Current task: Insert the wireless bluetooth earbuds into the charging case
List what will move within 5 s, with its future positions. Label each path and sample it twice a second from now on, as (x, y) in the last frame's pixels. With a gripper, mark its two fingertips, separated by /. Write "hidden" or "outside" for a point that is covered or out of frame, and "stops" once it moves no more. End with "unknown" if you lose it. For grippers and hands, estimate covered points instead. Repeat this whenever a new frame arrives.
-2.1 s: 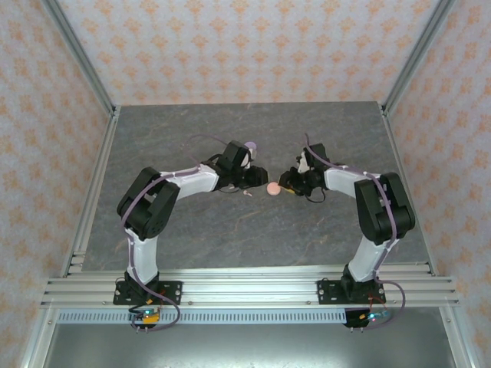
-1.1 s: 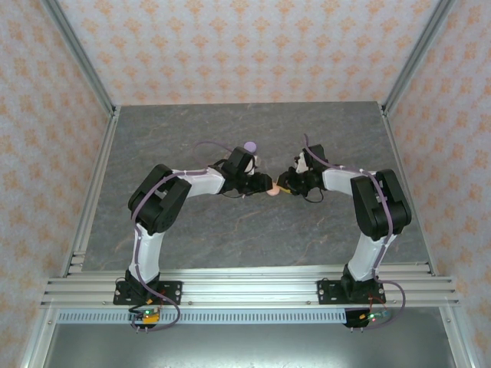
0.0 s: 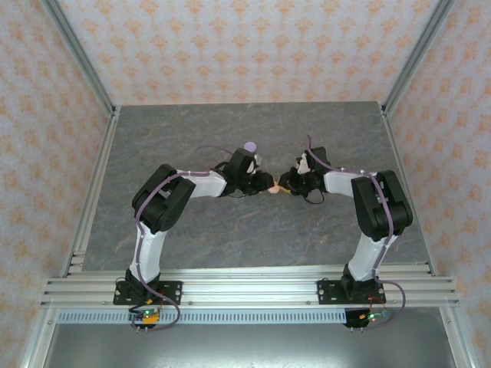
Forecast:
pink round charging case: (273, 188) (272, 188) (271, 168) (269, 162) (267, 163) (267, 165) (265, 164) (265, 166) stops
robot's left gripper: (269, 187)/(274, 185) (269, 186)/(272, 185) (267, 160)/(270, 160) (265, 160)/(267, 161) (264, 161)/(266, 163) (264, 162)/(266, 163) (262, 161)/(267, 166) (262, 166)/(266, 171) (264, 169)/(266, 172) stops
robot's right gripper: (278, 185)/(280, 187) (284, 176)/(288, 180) (287, 165)/(293, 167) (278, 161)/(284, 160) (271, 165)/(276, 163) (269, 165)/(273, 164) (270, 164)/(272, 163) (269, 167)/(271, 166) stops

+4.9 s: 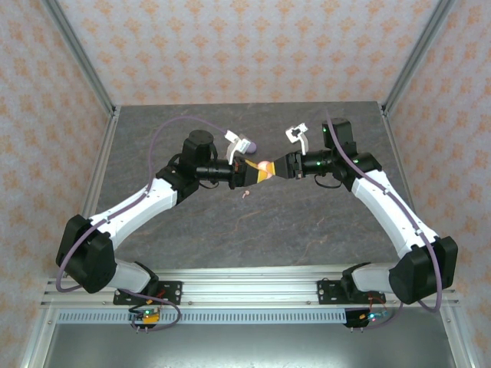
pink round charging case: (265, 169) (264, 169) (264, 169) (265, 171) (263, 175) (261, 179) (261, 180) (262, 179) stops
robot's left gripper: (264, 172)/(266, 174) (264, 172)/(266, 175) (267, 173)/(269, 176) (267, 174)/(268, 176) (264, 180)/(266, 183) (262, 179)/(264, 184) (266, 181)/(268, 185) (269, 181)/(270, 185) (269, 177)/(272, 184) stops
robot's right gripper: (268, 168)/(272, 166) (269, 168)/(271, 166) (268, 168)/(271, 166) (269, 168)/(273, 166) (270, 166)/(276, 164) (273, 168)/(280, 165) (265, 178)/(271, 172) (265, 180)/(270, 175) (267, 176)/(269, 174) stops

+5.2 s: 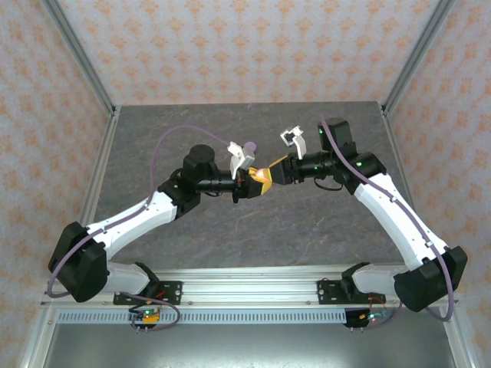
pink round charging case: (261, 176) (260, 177) (259, 179) (262, 182) (260, 179) (255, 181) (247, 182) (240, 179) stops
robot's left gripper: (269, 179)/(270, 183) (265, 180)/(266, 185) (264, 181)/(266, 185) (266, 186)/(268, 191) (264, 182)/(267, 188) (259, 184)/(262, 190) (252, 185)/(255, 191) (244, 182)/(247, 187) stops
robot's right gripper: (265, 173)/(270, 169) (265, 173)/(272, 168) (265, 174)/(271, 170) (265, 170)/(273, 166) (272, 164)/(283, 161) (276, 162)/(289, 159) (264, 176)/(273, 177) (246, 186)/(255, 187) (240, 189)/(251, 190) (241, 192)/(252, 192) (250, 194)/(255, 193)

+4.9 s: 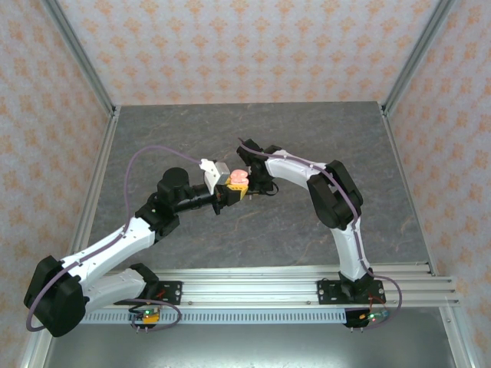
pink earbud: (250, 195) (259, 196) (263, 197) (266, 197) (266, 197) (267, 197) (267, 197) (267, 197) (267, 197) (267, 196) (267, 190)
robot's right gripper: (249, 193)/(254, 193) (258, 194)/(262, 193) (261, 197)/(271, 195) (261, 196)/(270, 195) (264, 196)/(270, 195) (265, 195)/(270, 195) (260, 196)/(270, 195) (262, 194)/(270, 194) (265, 194)/(270, 195) (265, 194)/(270, 194) (267, 185)/(271, 186)

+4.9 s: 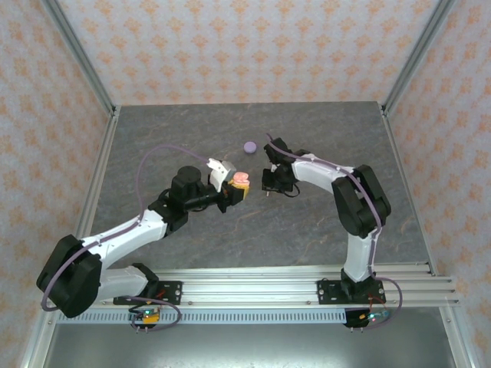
pink round charging case: (241, 179) (243, 179) (244, 178) (247, 173) (248, 174) (250, 174) (251, 174) (250, 173) (248, 173) (244, 175) (233, 176)
pink earbud: (268, 192) (264, 178) (262, 167) hidden hidden hidden hidden hidden hidden (245, 177) (237, 177)
robot's left gripper: (245, 184)/(248, 188) (246, 187)/(249, 190) (248, 182)/(252, 186) (252, 176)/(255, 180) (253, 179)/(256, 182) (255, 180)/(258, 183) (256, 178)/(259, 181) (255, 177)/(259, 180) (255, 176)/(258, 179) (250, 177)/(254, 181) (238, 179)/(242, 183)
robot's right gripper: (266, 188)/(271, 189) (264, 171)/(268, 172) (258, 162)/(263, 162) (251, 168)/(256, 168) (251, 167)/(255, 166) (251, 168)/(255, 167) (252, 166)/(257, 166) (252, 168)/(257, 167) (251, 171)/(259, 170) (250, 170)/(264, 169) (267, 160)/(282, 162)

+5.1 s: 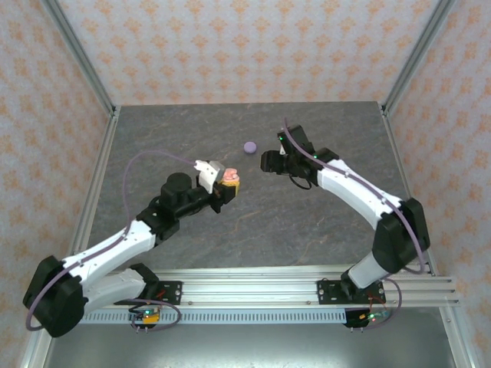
pink round charging case: (230, 176) (219, 180) stops
pink earbud: (234, 176) (223, 180) stops
pink earbud: hidden (233, 186) (233, 186) (232, 186) (240, 186) (250, 187) (259, 189) stops
robot's left gripper: (234, 180)/(238, 183) (221, 184)/(225, 187) stops
robot's right gripper: (265, 162)/(281, 164) (242, 173)/(256, 173) (231, 181)/(244, 180) (231, 185)/(243, 183) (238, 184)/(243, 183) (255, 187)/(260, 185) (259, 187)/(270, 182) (259, 189)/(271, 185) (257, 193)/(270, 189) (262, 195)/(272, 191) (258, 190)/(269, 187)

